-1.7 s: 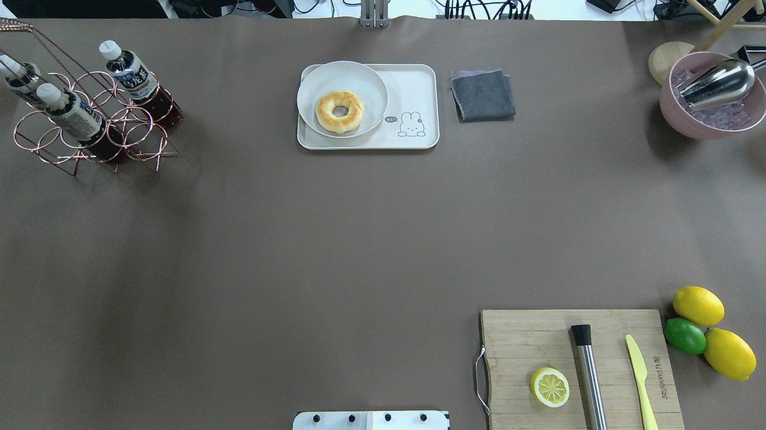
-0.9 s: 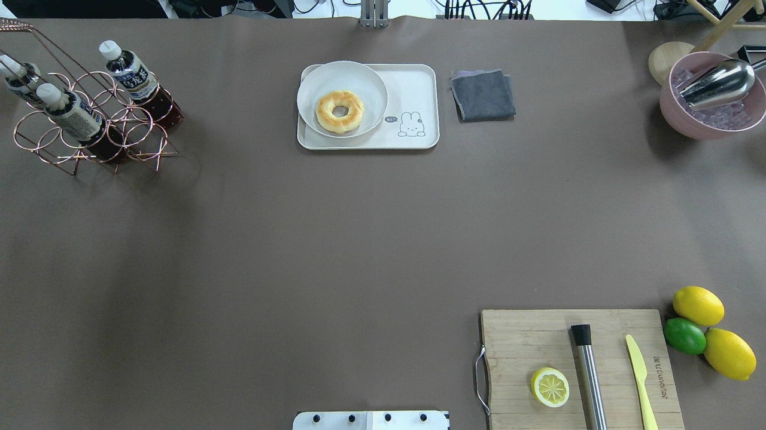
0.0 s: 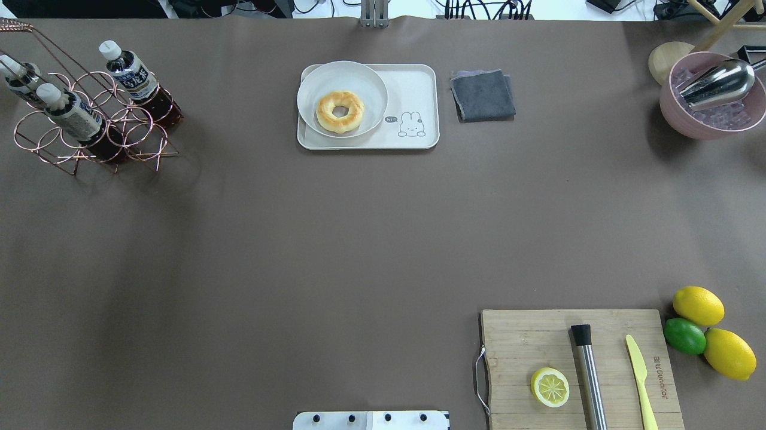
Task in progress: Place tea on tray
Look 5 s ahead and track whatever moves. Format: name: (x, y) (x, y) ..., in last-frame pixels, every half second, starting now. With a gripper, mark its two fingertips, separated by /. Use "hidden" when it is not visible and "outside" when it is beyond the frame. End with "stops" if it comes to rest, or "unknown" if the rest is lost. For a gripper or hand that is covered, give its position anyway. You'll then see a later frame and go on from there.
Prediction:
robot's left gripper: outside outside outside outside outside outside/(19, 151) (3, 99)/(57, 103) (21, 89)/(73, 95) (31, 89)/(78, 95) (38, 93)/(72, 98) (44, 97)/(62, 99)

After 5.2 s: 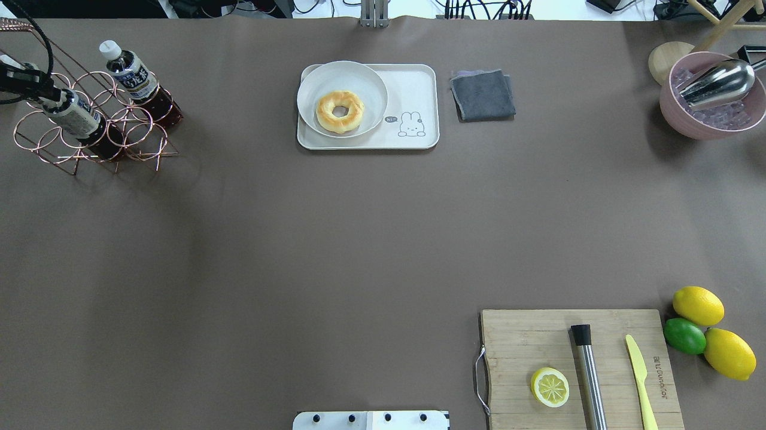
tea bottle with white cap: (83, 122) (66, 106) (38, 81) (26, 89) (82, 137) (193, 167) (293, 192) (337, 209) (356, 222) (358, 230) (361, 232)
robot's left gripper: (43, 93)/(61, 96) (23, 72)/(41, 74) outside outside (19, 99)/(40, 98) (144, 137)/(165, 134) (266, 166)/(287, 162) (327, 184)/(348, 180) (343, 206)/(363, 202) (345, 213)/(364, 209) (348, 217)/(368, 214)

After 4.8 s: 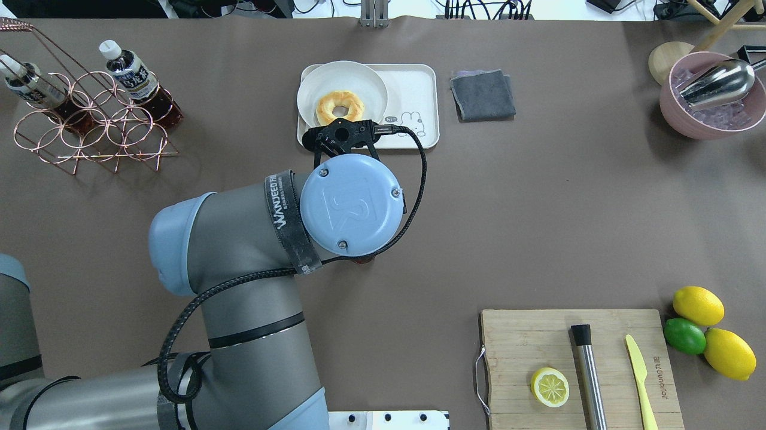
robot's left gripper: (346, 216)/(366, 213) (350, 218)/(369, 215) (335, 216)/(381, 209) (302, 194)/(362, 190) (255, 165)/(311, 169) (209, 141)/(263, 151) (81, 127)/(136, 144) outside outside outside outside
robot's right gripper: outside outside outside outside outside outside outside (744, 100)/outside (555, 107)/(610, 109) (421, 152)/(484, 150) (358, 209)/(421, 208)

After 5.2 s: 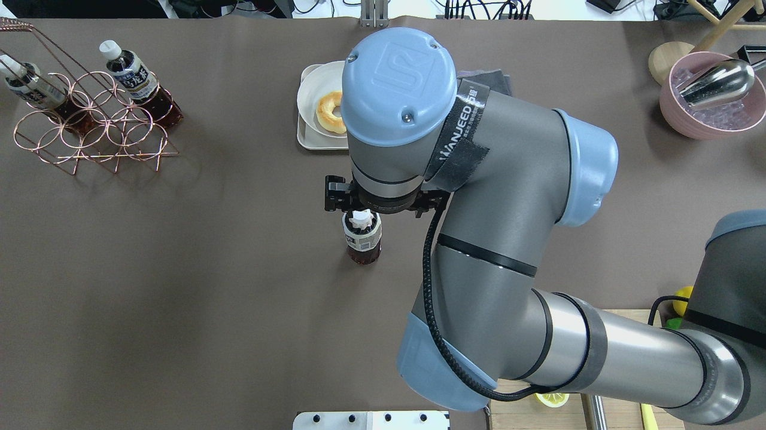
robot's right gripper: (350, 215)/(412, 214) (334, 207)/(392, 208) (325, 202)/(379, 203) (334, 205)/(384, 206) (347, 207)/(370, 208) (358, 207)/(358, 207) (358, 202)/(361, 202) (336, 197)/(382, 200) (334, 204)/(386, 207) (343, 208)/(376, 210) (343, 209)/(374, 211)

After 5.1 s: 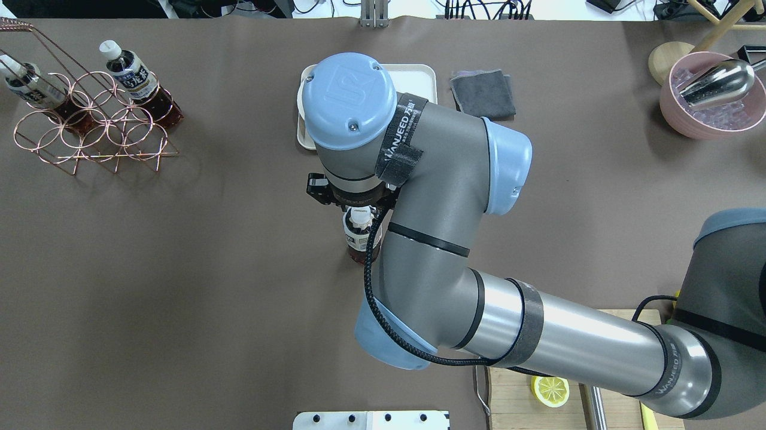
tea bottle with white cap: (363, 233) (359, 233) (363, 215) (371, 187) (390, 139) (403, 103) (413, 89) (420, 84) stops
robot's right gripper: (343, 209)/(374, 211) (346, 211)/(365, 213) (350, 182)/(370, 184) (375, 140)/(395, 141) (391, 74)/(410, 75) (408, 46)/(426, 47) (410, 51)/(427, 51) (411, 51)/(427, 51) (413, 51)/(429, 52) (403, 48)/(441, 49) (400, 37)/(452, 41)

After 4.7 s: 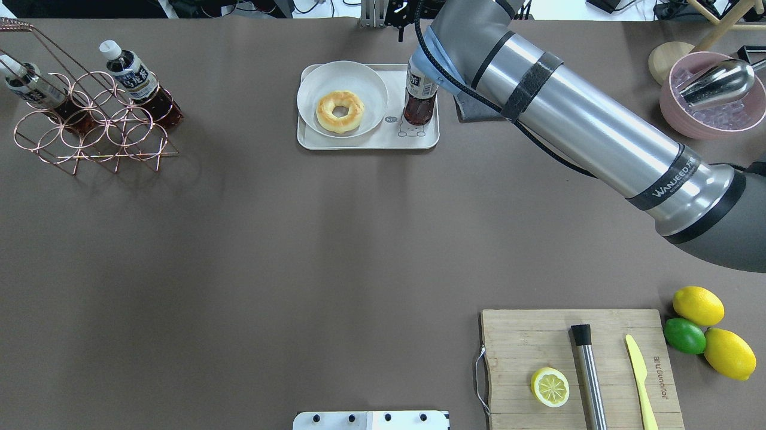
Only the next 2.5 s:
robot's right gripper: (398, 42)/(445, 44) (416, 48)/(471, 52) (513, 117)/(568, 113) (689, 139)/(741, 122) outside outside

